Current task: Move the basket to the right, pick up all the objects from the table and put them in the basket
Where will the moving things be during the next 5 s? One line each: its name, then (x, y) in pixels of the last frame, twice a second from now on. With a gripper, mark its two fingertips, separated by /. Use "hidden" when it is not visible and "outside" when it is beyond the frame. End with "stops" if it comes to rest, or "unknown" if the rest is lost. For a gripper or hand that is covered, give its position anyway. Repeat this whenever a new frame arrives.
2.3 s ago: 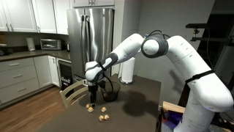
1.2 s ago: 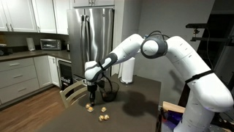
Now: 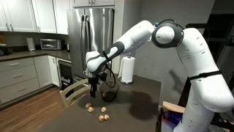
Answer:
gold wrapped candy: (94, 96) (95, 90) (99, 84) (103, 83) (106, 83) (107, 84) (111, 95) (112, 98) stops
gripper: (95, 98)/(94, 98) (96, 91)/(96, 92) (99, 85)/(99, 86) (103, 84)/(103, 85) (107, 85)/(106, 85) (109, 84)/(106, 85) (110, 84)/(104, 86) (108, 87)/(100, 91) (106, 92)/(100, 97) (106, 95)/(101, 101) (106, 97)/(101, 103)

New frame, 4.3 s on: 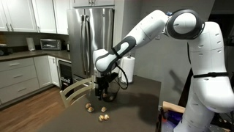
gold wrapped candy: (105, 95) hidden hidden hidden hidden hidden (109, 91) (110, 91) (110, 91) (110, 91) hidden
gripper: (106, 94)/(100, 100) (106, 96)/(101, 103) (106, 97)/(101, 104) (108, 99)/(104, 105) (107, 100)/(103, 106) (106, 102)/(103, 109) (106, 103)/(103, 111) (104, 101)/(101, 109) (105, 100)/(102, 108) (107, 102)/(104, 109) (106, 103)/(103, 110)

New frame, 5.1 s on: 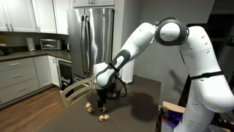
gold wrapped candy: (104, 109) (104, 109) (104, 109) (104, 108) (103, 106) (102, 105) (102, 96) (102, 87) (105, 83) (107, 82) (109, 85)
gripper: (105, 103)/(102, 111) (104, 106)/(101, 112) (103, 108)/(102, 111) (103, 109)/(102, 110) (101, 108)/(101, 109) (99, 106)/(99, 106) (99, 98)/(98, 98) (100, 87)/(100, 87) (104, 83)/(103, 83) (106, 83)/(106, 83) (109, 82)/(109, 83)

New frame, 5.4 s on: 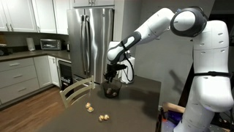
gripper: (111, 82)/(108, 83) (110, 83)/(103, 85) (106, 89)/(100, 94) (110, 98)/(105, 104) (113, 103)/(109, 109) (116, 109)/(115, 117) (114, 111)/(114, 121) (112, 109)/(112, 118) (110, 108)/(112, 116) (109, 108)/(112, 117) (109, 110)/(112, 118)

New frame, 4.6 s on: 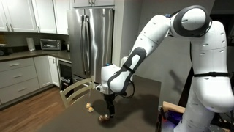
gold wrapped candy: (106, 117) (106, 117) (106, 117) (106, 117) (106, 116) (106, 114) (103, 106) (101, 98) (101, 91) (104, 87) (106, 83)
gripper: (109, 109)/(112, 117) (108, 110)/(111, 118) (106, 111)/(108, 120) (104, 115)/(105, 120) (104, 116)/(105, 118) (103, 115)/(104, 117) (101, 109)/(101, 111) (98, 98)/(98, 99) (98, 91)/(98, 91) (101, 85)/(100, 85) (105, 83)/(104, 83)

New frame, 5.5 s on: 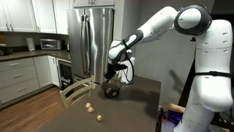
gold wrapped candy: (110, 81) (110, 87) (108, 93) hidden hidden hidden hidden hidden hidden hidden hidden
gripper: (109, 82)/(108, 82) (111, 82)/(108, 83) (110, 83)/(103, 85) (107, 91)/(100, 95) (108, 97)/(103, 103) (107, 102)/(103, 109) (107, 108)/(105, 116) (104, 110)/(102, 119) (102, 110)/(101, 119) (100, 110)/(99, 118) (100, 110)/(99, 118)

